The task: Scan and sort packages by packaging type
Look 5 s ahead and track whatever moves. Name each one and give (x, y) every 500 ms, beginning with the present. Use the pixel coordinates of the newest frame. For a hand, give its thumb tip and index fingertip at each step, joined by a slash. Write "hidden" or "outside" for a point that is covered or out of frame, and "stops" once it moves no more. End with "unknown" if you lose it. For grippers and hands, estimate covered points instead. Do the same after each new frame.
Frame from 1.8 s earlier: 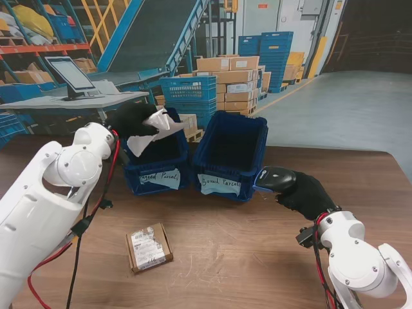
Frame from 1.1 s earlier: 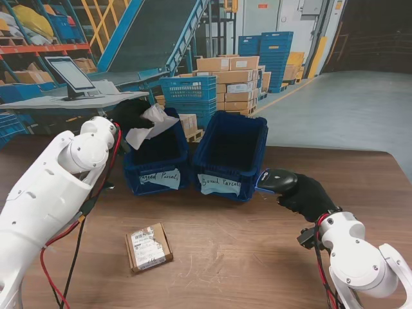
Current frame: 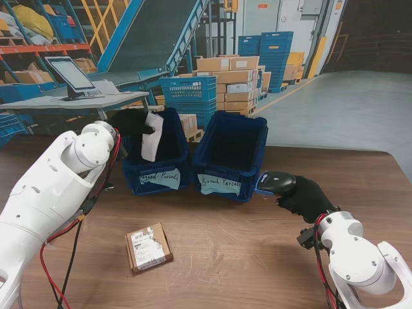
white bagged parcel: (151, 136) (160, 145) stops
black and blue barcode scanner: (281, 189) (281, 189) (281, 187) (281, 186) (280, 184) (281, 183) (279, 183) (277, 182) (275, 179) stops
left hand: (154, 131)/(148, 113) (151, 126)/(144, 110) (148, 137)/(138, 117) (147, 164)/(134, 141) (147, 199)/(136, 176) (151, 230)/(145, 208) (151, 244)/(145, 221) (153, 248)/(147, 226) (155, 257)/(145, 232) (159, 256)/(143, 229) (163, 261)/(145, 231)
right hand: (284, 181)/(277, 202) (284, 181)/(277, 202) (284, 180)/(277, 201) (284, 178)/(277, 199) (283, 177)/(276, 198) (284, 176)/(276, 198) (282, 176)/(274, 198) (281, 175)/(273, 196) stops

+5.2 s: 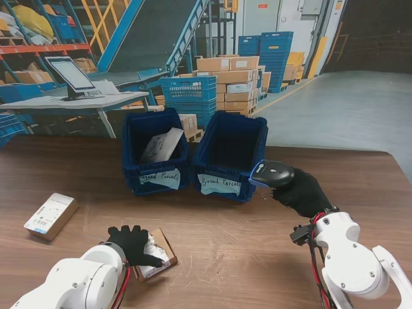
flat brown box with white label: (152, 254) (152, 255) (153, 256) (154, 256) (154, 254) (154, 249) (154, 243) (155, 239) (153, 238) (152, 231) (160, 219)
left hand: (164, 263)/(146, 232) (163, 262)/(146, 230) (162, 261)/(145, 229) (167, 267)/(151, 232) (168, 264)/(151, 230) (167, 262)/(153, 226) (163, 260)/(157, 220) (163, 259)/(159, 215) (165, 258)/(156, 212) (164, 250)/(153, 205) (170, 238)/(162, 194)

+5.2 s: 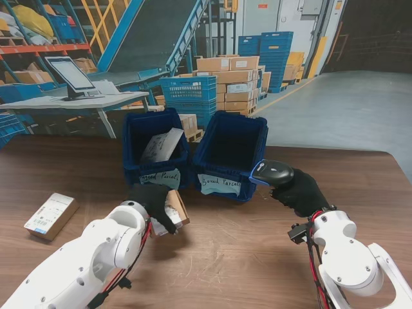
flat brown box with white label: (166, 214) (184, 207) (202, 207) (211, 213) (215, 220) (218, 223) (222, 226) (224, 230) (223, 232) stops
black and blue barcode scanner: (277, 178) (279, 178) (280, 177) (281, 177) (282, 178) (283, 178) (284, 177) (284, 177) (282, 176) (276, 177) (265, 186)
left hand: (176, 232)/(169, 189) (191, 227)/(187, 182) (206, 227)/(207, 183) (214, 233)/(219, 190) (217, 240)/(229, 196) (220, 244)/(231, 201) (225, 243)/(233, 205) (230, 244)/(234, 206) (230, 241)/(229, 203) (227, 221)/(223, 191) (223, 213)/(217, 187)
right hand: (280, 171)/(270, 194) (282, 171)/(273, 194) (283, 170)/(274, 193) (284, 170)/(275, 193) (285, 171)/(276, 193) (287, 171)/(278, 193) (288, 170)/(278, 193) (287, 170)/(277, 192) (286, 169)/(276, 191) (279, 170)/(273, 191) (269, 178)/(267, 200)

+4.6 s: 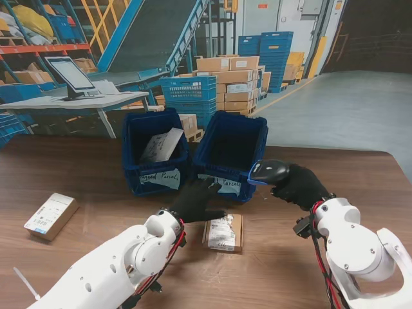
black and blue barcode scanner: (274, 178) (262, 190) (257, 209) (251, 224) (245, 232) (244, 234) (250, 226) (266, 203) (277, 190) stops
left hand: (227, 214)/(221, 187) (221, 212)/(215, 187) (219, 211)/(213, 186) (218, 210)/(212, 185) (217, 211)/(212, 186) (216, 214)/(211, 189) (217, 218)/(212, 192) (221, 226)/(216, 198) (223, 235)/(220, 203) (224, 244)/(224, 207) (226, 244)/(226, 207)
right hand: (277, 170)/(272, 192) (267, 181)/(265, 203) (261, 198)/(262, 221) (255, 212)/(258, 235) (249, 219)/(252, 242) (247, 221)/(251, 244) (253, 214)/(255, 237) (270, 194)/(268, 216) (280, 183)/(275, 204) stops

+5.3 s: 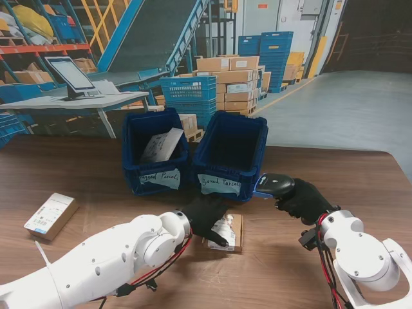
flat brown box with white label: (223, 233) (223, 233) (222, 232) (220, 226) (218, 224) (215, 221) (212, 208) (210, 181) (210, 154) (213, 142) (217, 140)
black and blue barcode scanner: (279, 191) (280, 189) (281, 188) (281, 187) (281, 188) (280, 188) (281, 187) (282, 187) (284, 188) (287, 189) (290, 188)
left hand: (228, 245)/(229, 207) (226, 248)/(230, 208) (223, 250)/(229, 208) (219, 246)/(227, 207) (218, 244)/(224, 203) (216, 242)/(220, 198) (213, 231)/(215, 185) (212, 204)/(210, 157) (216, 174)/(207, 130) (221, 159)/(211, 119) (223, 156)/(219, 118)
right hand: (283, 183)/(276, 205) (283, 182)/(277, 203) (284, 181)/(278, 203) (284, 180)/(278, 202) (284, 181)/(277, 203) (284, 181)/(277, 202) (284, 180)/(278, 202) (285, 180)/(279, 202) (288, 181)/(281, 203) (291, 181)/(283, 203) (293, 181)/(286, 203)

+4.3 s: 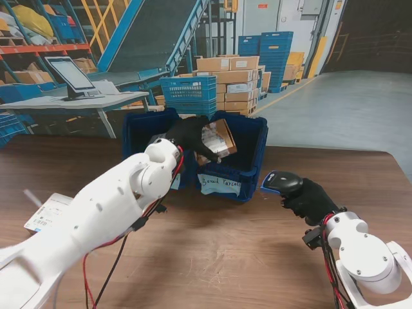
flat brown box with white label: (212, 142) (216, 141) (220, 139) (223, 137) (226, 149) (229, 160) (230, 167) stops
black and blue barcode scanner: (286, 189) (289, 188) (291, 188) (294, 188) (294, 188) (295, 188) (294, 187) (290, 184) (284, 181) (277, 181) (270, 183)
left hand: (220, 160)/(208, 119) (222, 157)/(216, 118) (225, 155)/(223, 118) (228, 152)/(230, 117) (231, 150)/(231, 116) (235, 147)/(232, 116) (233, 142)/(228, 113) (203, 149)/(193, 123) (167, 164)/(152, 140) (131, 190)/(113, 168) (106, 211)/(86, 195)
right hand: (290, 182)/(283, 203) (292, 181)/(285, 203) (294, 181)/(287, 203) (297, 181)/(289, 202) (298, 181)/(290, 202) (298, 181)/(290, 203) (297, 180)/(289, 201) (293, 177)/(284, 198) (287, 174)/(279, 196) (280, 174)/(272, 197) (273, 176)/(266, 198)

